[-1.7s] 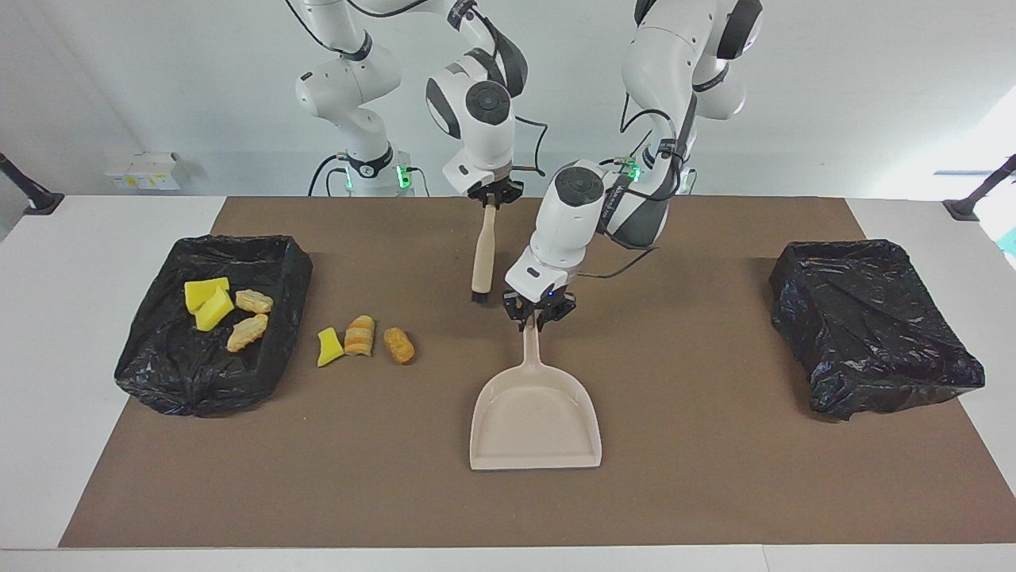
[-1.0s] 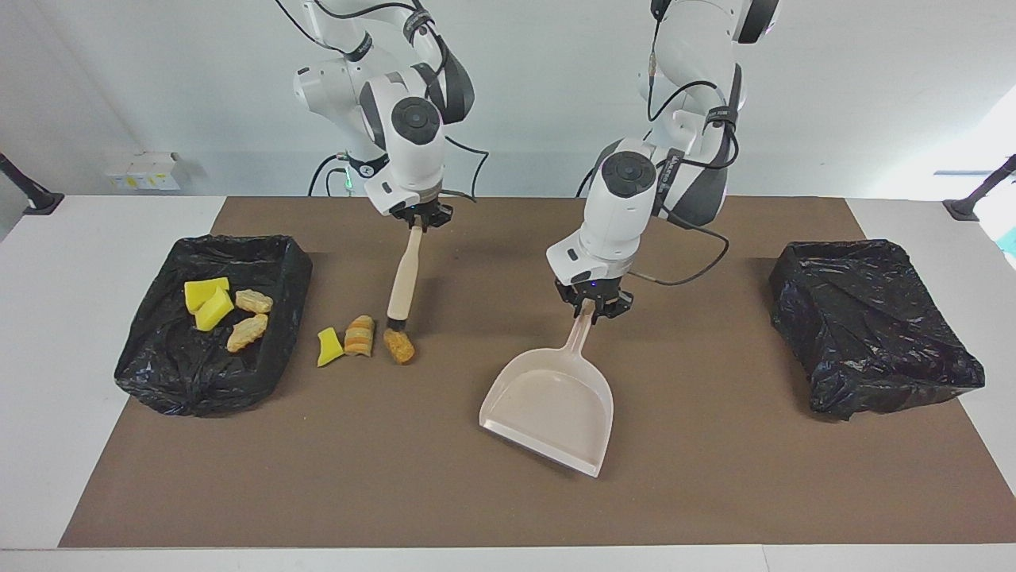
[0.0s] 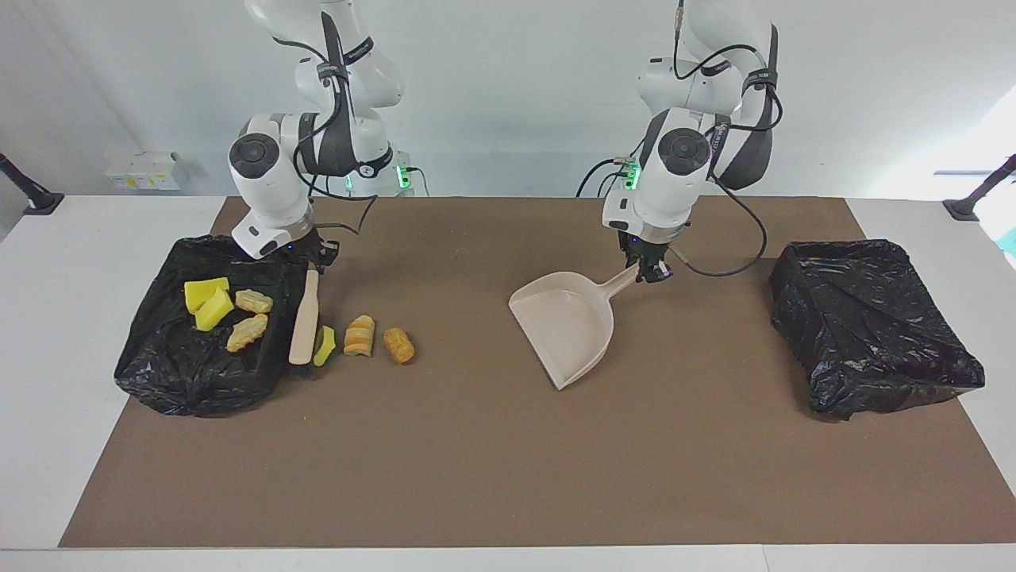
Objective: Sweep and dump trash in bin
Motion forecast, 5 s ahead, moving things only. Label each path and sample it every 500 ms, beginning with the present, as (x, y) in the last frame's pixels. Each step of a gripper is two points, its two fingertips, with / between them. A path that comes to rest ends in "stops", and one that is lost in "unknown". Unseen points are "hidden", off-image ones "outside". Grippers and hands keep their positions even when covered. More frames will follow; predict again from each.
beige hand brush with black bristles: (305, 316) (350, 322) (401, 326) (459, 317) (502, 298) (500, 284) (472, 291) (452, 326) (474, 346) (512, 333) (521, 305)
yellow and green sponge piece: (324, 345) (366, 344) (414, 341) (472, 332) (521, 316) (519, 306) (492, 311) (476, 334) (495, 352) (529, 346) (540, 317)
striped croissant piece: (359, 335) (389, 327) (429, 320) (480, 311) (506, 297) (505, 292) (507, 293) (510, 294) (510, 295) (520, 293) (541, 296)
orange-brown nugget: (398, 345) (414, 344) (445, 347) (493, 351) (522, 352) (527, 353) (527, 353) (527, 353) (533, 351) (555, 343) (581, 336)
robot's right gripper: (309, 271)/(321, 271) (341, 276)/(352, 275) (384, 283)/(395, 281) (456, 275)/(467, 273) (495, 258)/(506, 256) (485, 235)/(496, 233) (466, 241)/(478, 239) (422, 278)/(434, 276) (447, 315)/(458, 311) (488, 290)/(498, 286) (491, 259)/(502, 255)

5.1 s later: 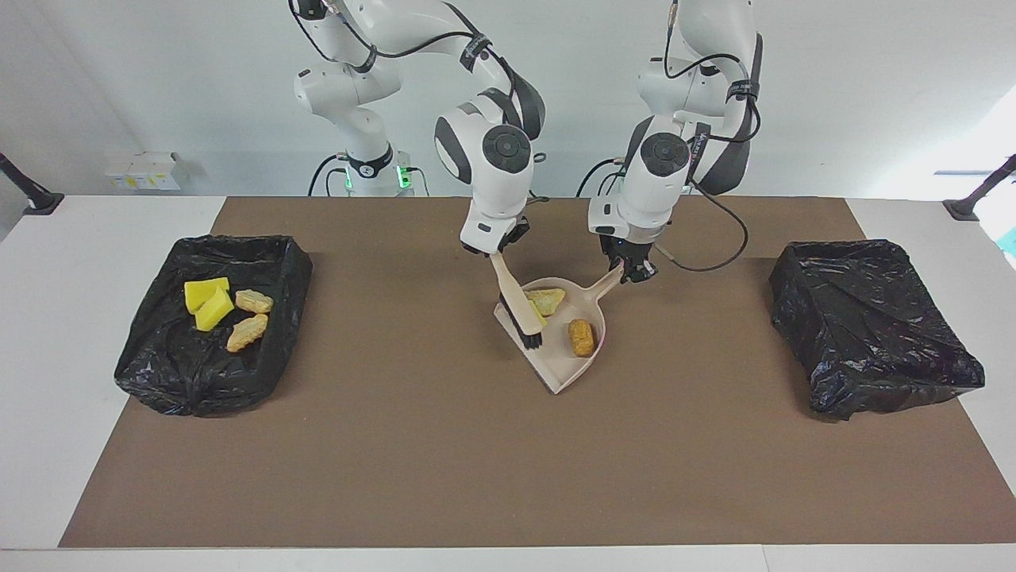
beige dustpan: (557, 327) (581, 340) (575, 332) (576, 325) (575, 326) (582, 327) (606, 323) (673, 315) (783, 302) (883, 295) (934, 289)
beige hand brush with black bristles: (516, 300) (508, 289) (535, 288) (546, 286) (539, 278) (506, 277) (490, 279) (492, 273) (511, 259) (525, 252) (530, 248)
yellow and green sponge piece: (535, 311) (523, 306) (552, 307) (565, 300) (557, 301) (545, 305) (566, 304) (630, 301) (734, 296) (827, 292) (870, 286)
striped croissant piece: (544, 300) (560, 317) (564, 305) (565, 295) (565, 298) (568, 303) (588, 299) (646, 292) (743, 283) (836, 280) (885, 274)
orange-brown nugget: (581, 337) (607, 347) (602, 340) (603, 333) (601, 332) (609, 335) (633, 330) (699, 317) (806, 301) (906, 292) (954, 290)
robot's left gripper: (614, 273)/(625, 282) (630, 276)/(642, 285) (628, 271)/(640, 281) (630, 265)/(641, 274) (627, 264)/(638, 273) (630, 265)/(641, 274) (640, 263)/(652, 272) (697, 240)/(711, 247) (800, 216)/(815, 222) (889, 209)/(906, 213) (962, 210)/(981, 214)
robot's right gripper: (486, 254)/(497, 251) (476, 243)/(488, 240) (508, 243)/(519, 240) (527, 242)/(538, 238) (513, 238)/(523, 234) (478, 234)/(489, 231) (461, 237)/(470, 233) (467, 228)/(478, 227) (506, 214)/(516, 213) (516, 211)/(526, 210) (517, 211)/(532, 210)

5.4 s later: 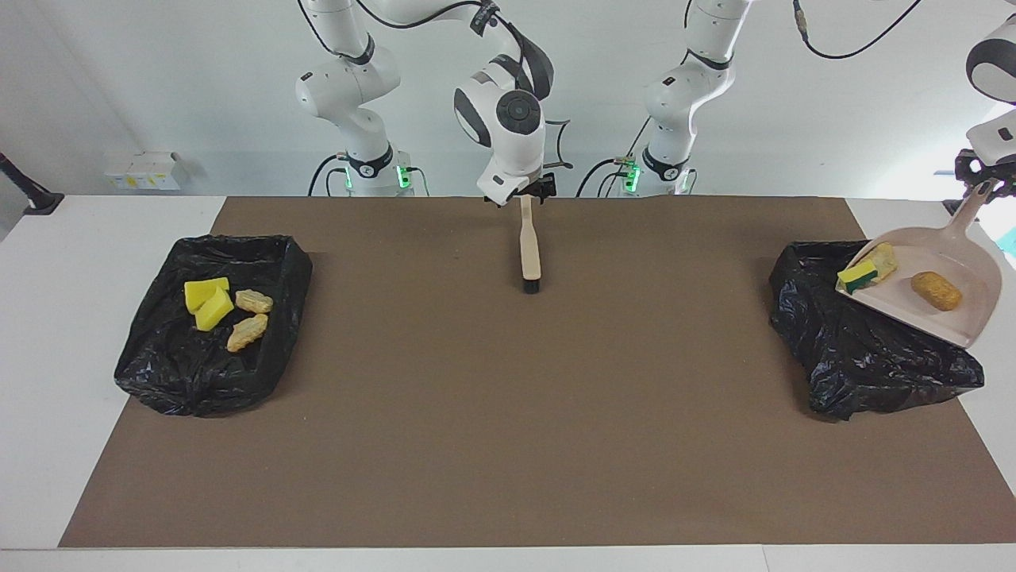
beige dustpan: (929, 280) (935, 269) (944, 266) (945, 264) (878, 288) (722, 315) (603, 352) (557, 372) (536, 379) stops
yellow and green sponge piece: (857, 276) (832, 281) (830, 284) (832, 289) hidden (832, 289) stops
striped croissant piece: (876, 264) (856, 264) (856, 267) (857, 281) hidden (879, 291) stops
orange-brown nugget: (937, 289) (836, 319) stops
robot's left gripper: (974, 192)/(993, 198) (1000, 183)/outside outside outside (938, 191)/(960, 198) (760, 224)/(777, 232) (611, 263)/(627, 267) (538, 299)/(552, 299) (527, 302)/(541, 303) (516, 302)/(538, 302) (552, 306)/(595, 301)
robot's right gripper: (502, 205)/(539, 202) (465, 208)/(508, 202) (393, 217)/(441, 205) (303, 232)/(357, 220) (246, 232)/(303, 232) (233, 222)/(291, 224) (234, 211)/(292, 212) (244, 211)/(299, 213) (256, 212)/(312, 212) stops

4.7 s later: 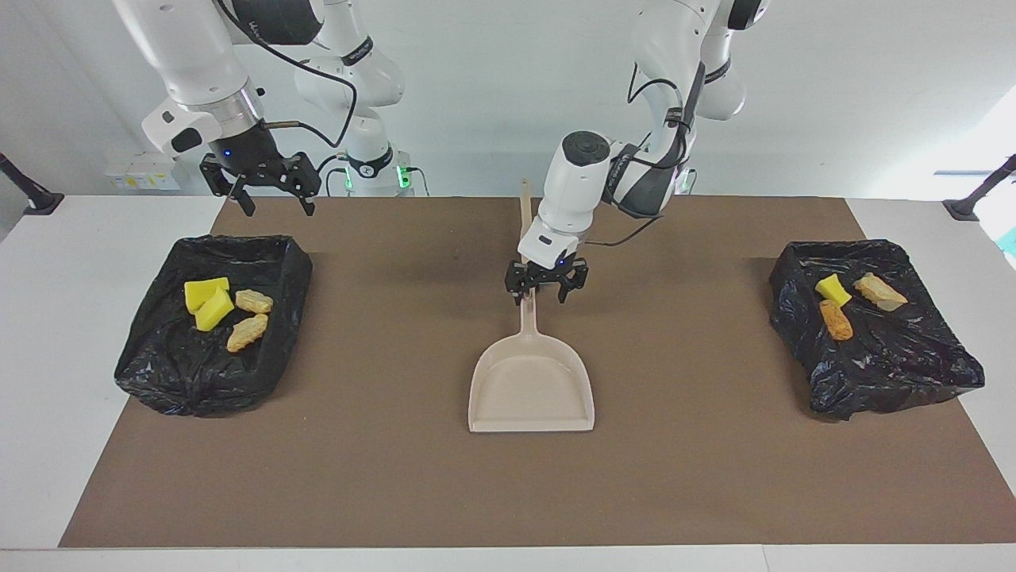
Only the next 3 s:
robot's left gripper: (520, 304)/(559, 302) (602, 288)/(647, 285) (691, 257)/(740, 261) (767, 248)/(816, 249) (781, 187)/(834, 189) (781, 181)/(835, 182) (789, 171)/(844, 171)

